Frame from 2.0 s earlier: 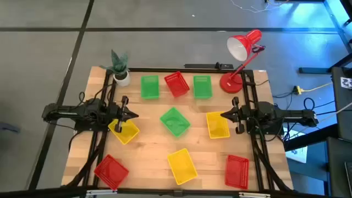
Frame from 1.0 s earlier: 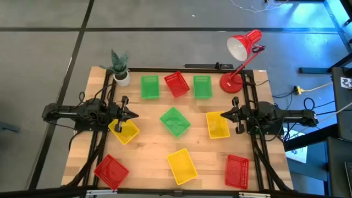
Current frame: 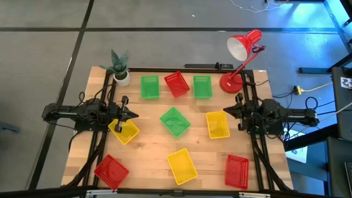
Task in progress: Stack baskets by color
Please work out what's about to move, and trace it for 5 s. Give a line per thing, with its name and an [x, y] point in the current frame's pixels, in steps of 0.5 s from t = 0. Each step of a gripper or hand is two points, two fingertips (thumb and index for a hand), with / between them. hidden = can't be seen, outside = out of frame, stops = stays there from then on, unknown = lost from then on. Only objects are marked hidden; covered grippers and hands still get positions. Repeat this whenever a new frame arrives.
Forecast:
green plastic basket: [175, 122] [175, 122] [175, 122] [175, 122] [175, 122] [175, 122] [175, 122] [175, 122] [178, 120] [178, 110] [178, 97]
robot's right gripper: [223, 109]/[223, 109] [223, 93]/[223, 93] [213, 98]/[213, 98] [202, 104]/[204, 100] [190, 113]/[194, 109] [184, 115]/[188, 111] [182, 117]/[186, 114] [181, 120]/[184, 116] [183, 116]/[183, 116] [183, 104]/[183, 104] [185, 90]/[185, 90]

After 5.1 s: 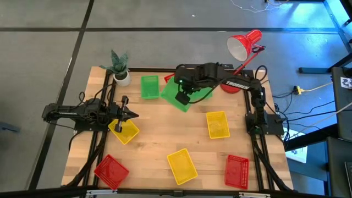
green plastic basket: [178, 95] [188, 86] [196, 79] [201, 82] [201, 85] stops
robot's left gripper: [139, 116]/[139, 116] [138, 105]/[138, 105] [138, 100]/[138, 100] [142, 100]/[142, 100] [142, 99]/[142, 99] [142, 99]/[142, 99] [142, 100]/[142, 100] [143, 99]/[144, 100] [145, 86]/[147, 89] [154, 94]/[154, 97] [155, 96]/[154, 100]
robot's right gripper: [185, 88]/[185, 88] [195, 79]/[195, 79] [206, 73]/[206, 73] [210, 80]/[210, 80] [208, 81]/[209, 81] [203, 78]/[206, 77] [183, 79]/[185, 77] [180, 87]/[181, 84] [186, 81]/[187, 77] [201, 83]/[201, 78] [203, 85]/[204, 81]

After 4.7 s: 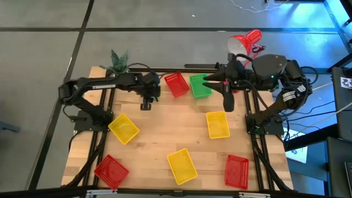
green plastic basket: [150, 87] [150, 87] [150, 87] [158, 77] [184, 70] [195, 76] [197, 79] stops
robot's left gripper: [155, 96]/[155, 100] [154, 96]/[154, 100] [153, 99]/[153, 99] [163, 88]/[163, 88] [193, 80]/[193, 80] [204, 89]/[204, 89] [204, 88]/[204, 88] [203, 89]/[203, 89] [203, 89]/[203, 91] [202, 88]/[203, 90] [201, 87]/[201, 88]

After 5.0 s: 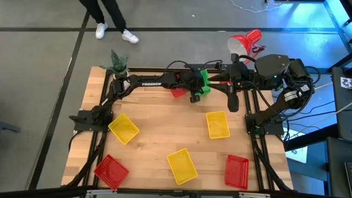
hand on the left: outside [94, 2]/[92, 4] [109, 12]/[107, 15] [144, 26]/[141, 30] [147, 26]/[145, 30] outside outside outside outside outside outside
hand on the right: outside outside outside outside outside [208, 20]/[211, 23] outside outside outside [68, 20]/[73, 21] outside
robot's left gripper: [201, 87]/[201, 88] [201, 87]/[201, 88] [201, 85]/[202, 88] [200, 84]/[201, 86] [184, 85]/[185, 88] [166, 97]/[166, 101] [149, 116]/[149, 120] [143, 120]/[142, 123] stops
robot's right gripper: [207, 85]/[208, 80] [207, 85]/[208, 80] [207, 85]/[208, 80] [207, 85]/[208, 80] [211, 96]/[211, 92] [224, 127]/[223, 123] [218, 139]/[220, 136] [198, 148]/[200, 146] [194, 157]/[196, 155] [191, 156]/[194, 153] [189, 158]/[192, 155]

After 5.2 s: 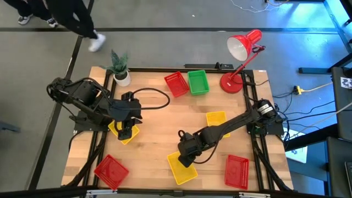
yellow plastic basket: [182, 166] [187, 168] [193, 161] [206, 137] [216, 123] [217, 121] [214, 123] stops
robot's left gripper: [143, 119]/[143, 123] [143, 119]/[143, 122] [143, 119]/[143, 122] [143, 119]/[143, 122] [145, 116]/[145, 120] [145, 116]/[145, 120] [145, 116]/[145, 120] [143, 119]/[143, 123] [132, 127]/[134, 129] [136, 133]/[138, 135] [135, 135]/[137, 137]
robot's right gripper: [189, 157]/[192, 154] [187, 157]/[189, 154] [190, 151]/[190, 151] [204, 122]/[204, 122] [227, 108]/[227, 108] [223, 112]/[223, 112] [219, 115]/[221, 115] [212, 111]/[214, 110] [209, 112]/[211, 110] [208, 116]/[209, 114] [208, 117]/[208, 114]

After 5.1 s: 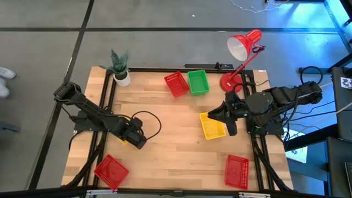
yellow plastic basket: [124, 129] [124, 129] [145, 125] [168, 121] [196, 118] [208, 119] stops
hand on the right: outside outside outside [47, 98]/[52, 97] [23, 145]/[30, 142] outside outside outside outside outside outside
robot's left gripper: [135, 135]/[137, 137] [134, 135]/[136, 136] [141, 136]/[141, 136] [171, 130]/[171, 130] [201, 127]/[201, 127] [212, 129]/[212, 129] [211, 129]/[211, 129] [208, 129]/[208, 130] [208, 126]/[209, 128] [207, 132]/[207, 133] [181, 128]/[181, 128]
robot's right gripper: [208, 117]/[208, 114] [208, 117]/[208, 114] [210, 118]/[210, 115] [220, 126]/[219, 124] [240, 118]/[239, 115] [249, 110]/[247, 107] [249, 110]/[247, 107] [249, 110]/[247, 107] [249, 110]/[247, 107] [248, 112]/[246, 109] [236, 128]/[236, 128]

